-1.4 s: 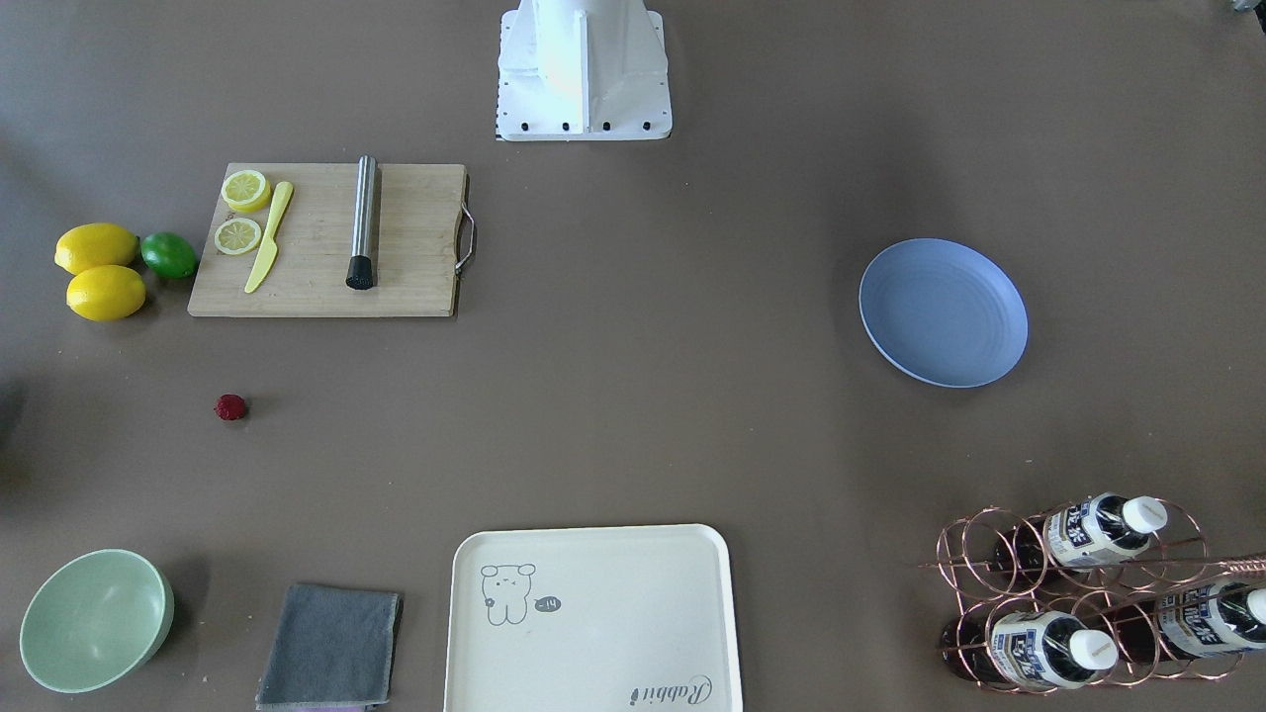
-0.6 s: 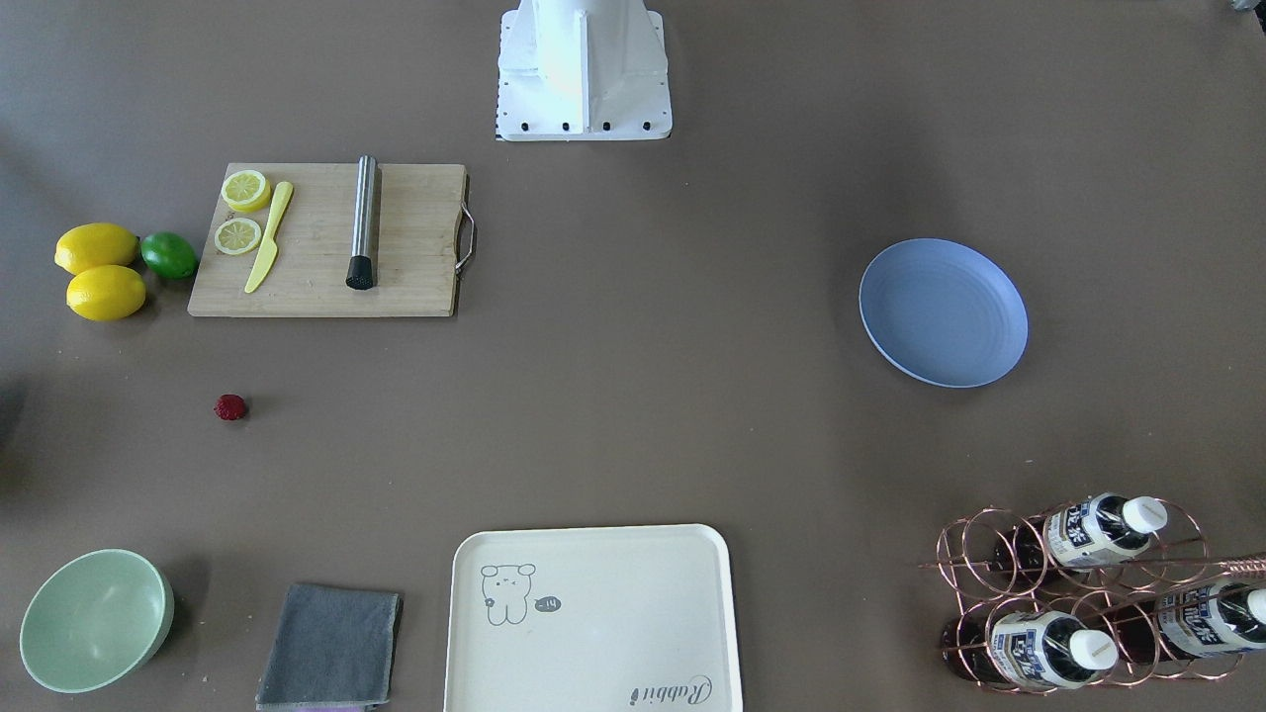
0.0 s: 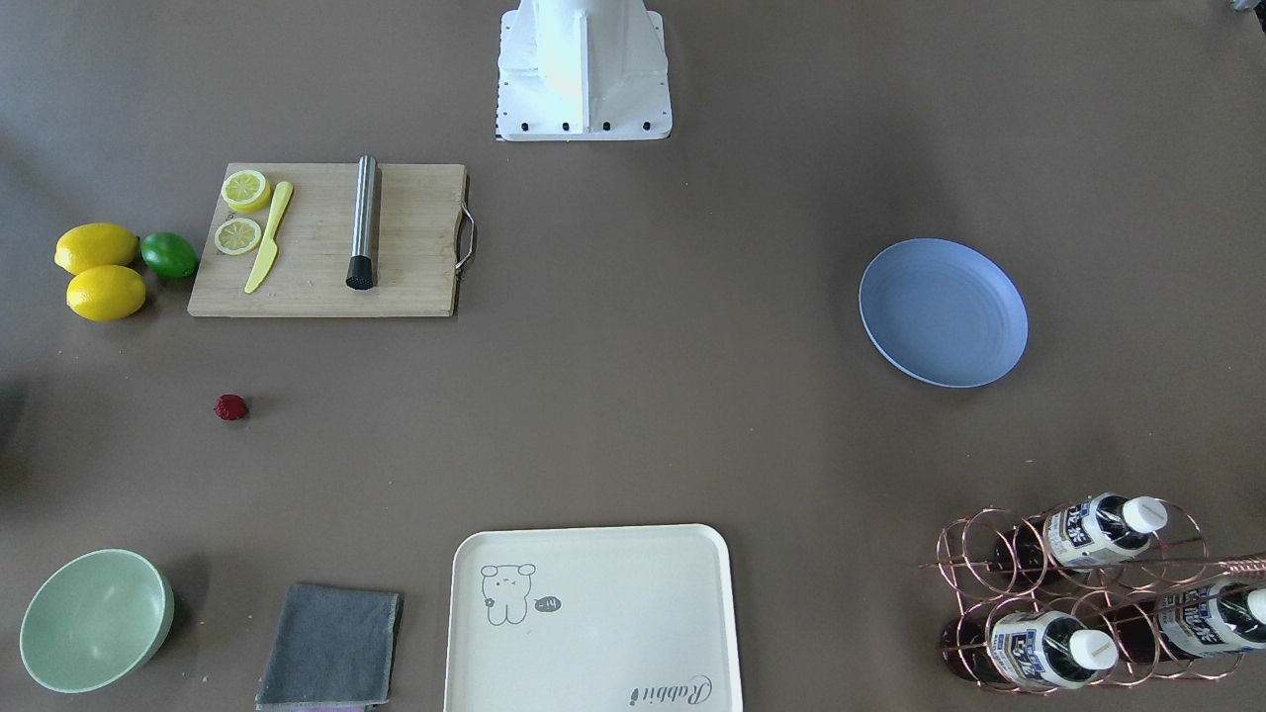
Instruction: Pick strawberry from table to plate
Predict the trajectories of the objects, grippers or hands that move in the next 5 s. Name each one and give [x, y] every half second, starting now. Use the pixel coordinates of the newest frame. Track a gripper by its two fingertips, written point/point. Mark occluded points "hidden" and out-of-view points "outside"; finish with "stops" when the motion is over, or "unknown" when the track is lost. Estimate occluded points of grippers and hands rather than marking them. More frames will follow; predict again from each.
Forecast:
blue plate: [944, 312] [944, 312] [944, 312] [944, 312] [944, 312] [944, 312] [926, 312] [899, 312] [823, 323] [720, 340] [617, 357]
robot's left gripper: outside outside outside [1240, 304]/[1169, 277] [1124, 320]/[1059, 301] [1050, 329]/[993, 311] [1018, 327]/[977, 313] [978, 325]/[976, 324] [909, 349]/[907, 349] [778, 369]/[777, 368] [694, 357]/[692, 357]
robot's right gripper: outside outside outside outside outside outside stops

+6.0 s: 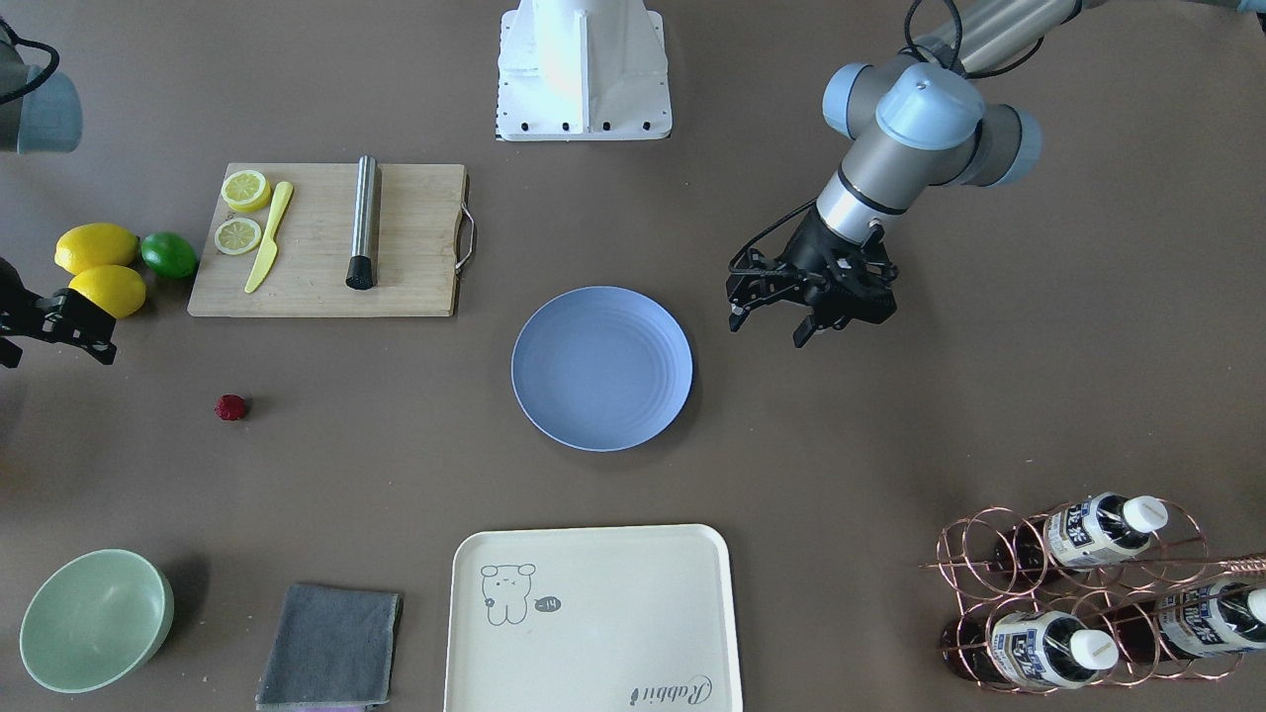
red strawberry: [231, 407] [231, 407] [231, 407] [232, 407] [234, 407] [237, 407] [318, 402] [411, 392] [505, 380] [550, 371] [581, 363]
robot's left gripper: [792, 343]/[737, 328] [1002, 336]/[932, 317] [1183, 328]/[1106, 304] [1203, 321]/[1126, 298] [1205, 321]/[1128, 298] [1206, 321]/[1129, 298] [1215, 320]/[1137, 298] outside/[1198, 271] outside/[1248, 245] outside/[1258, 242] outside/[1256, 239]
robot's right gripper: [109, 358]/[21, 361] [203, 367]/[119, 367] [237, 405]/[159, 408] [249, 416]/[184, 418] [259, 413]/[200, 415] [256, 412]/[228, 412] [318, 414]/[293, 412] [430, 400]/[405, 395] [520, 389]/[496, 382] [591, 365]/[569, 358] [611, 356]/[589, 350]

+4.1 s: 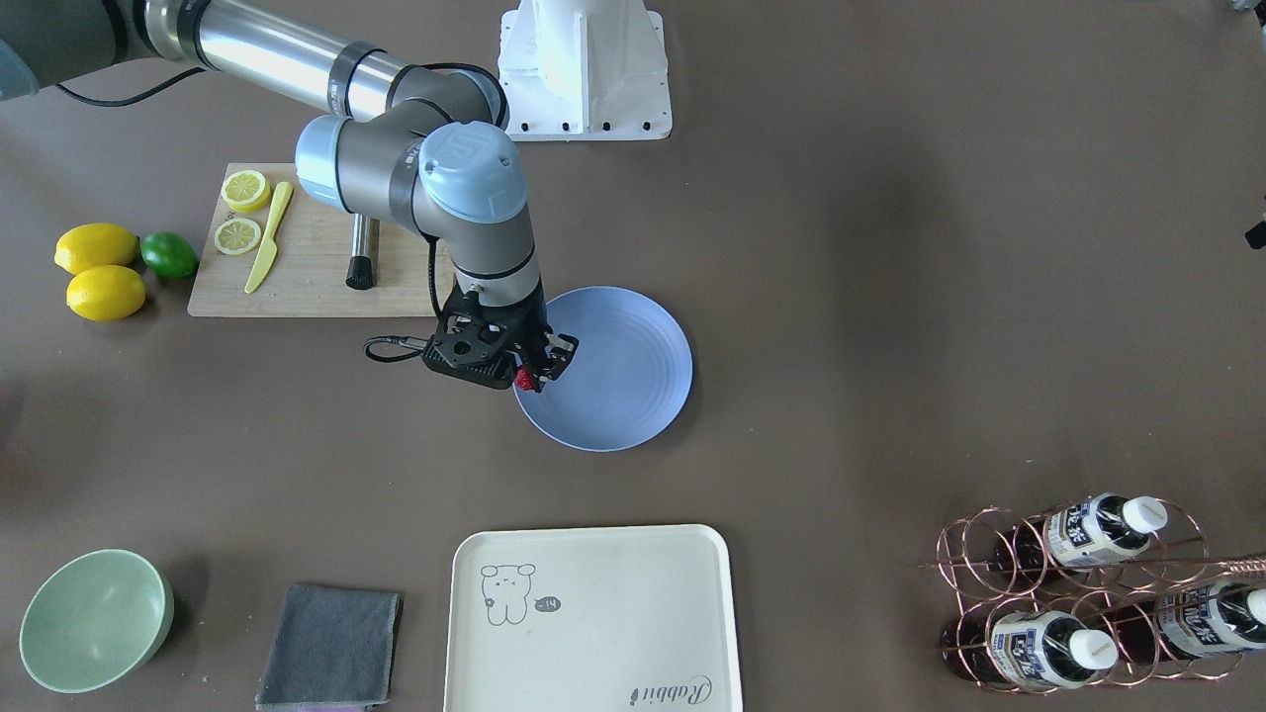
red strawberry: [526, 378] [557, 369] [588, 361] [613, 354] stops
robot's right gripper: [539, 387]/[515, 380] [599, 361]/[576, 354] [613, 357]/[590, 350] [620, 378]/[557, 359] [498, 440]/[423, 421] [206, 457]/[115, 456] outside outside outside outside outside

